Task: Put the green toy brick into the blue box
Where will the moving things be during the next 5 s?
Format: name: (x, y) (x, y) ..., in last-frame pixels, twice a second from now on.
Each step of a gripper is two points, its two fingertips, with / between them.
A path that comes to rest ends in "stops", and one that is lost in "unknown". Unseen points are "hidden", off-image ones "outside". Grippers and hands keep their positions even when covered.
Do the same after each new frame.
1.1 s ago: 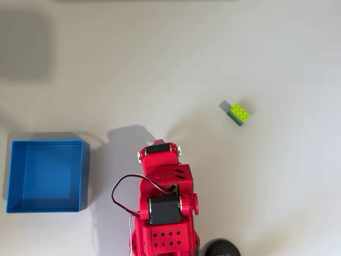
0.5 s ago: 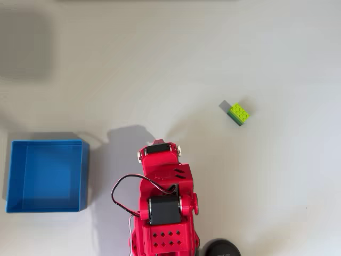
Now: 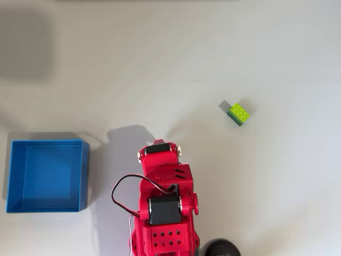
red robot gripper: (158, 140)/(159, 145) (158, 139)/(159, 144) (161, 131)/(162, 138) (178, 122)/(177, 132) (204, 115)/(199, 128) (230, 108)/(222, 124) (244, 106)/(235, 121) (239, 105)/(233, 117) (219, 93)/(215, 105) (166, 84)/(166, 96) (90, 115)/(97, 125)

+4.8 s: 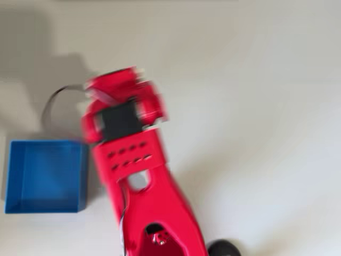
green toy brick: hidden hidden hidden hidden (57, 171) (63, 174) stops
red robot gripper: (117, 92)/(121, 103) (48, 150)/(59, 158) (46, 155)/(59, 164) (44, 160)/(58, 170) (42, 164)/(58, 175) (35, 164)/(54, 176) (36, 152)/(53, 164) (78, 109)/(88, 125) (159, 90)/(160, 107) (164, 109)/(165, 123) (159, 126)/(160, 136)

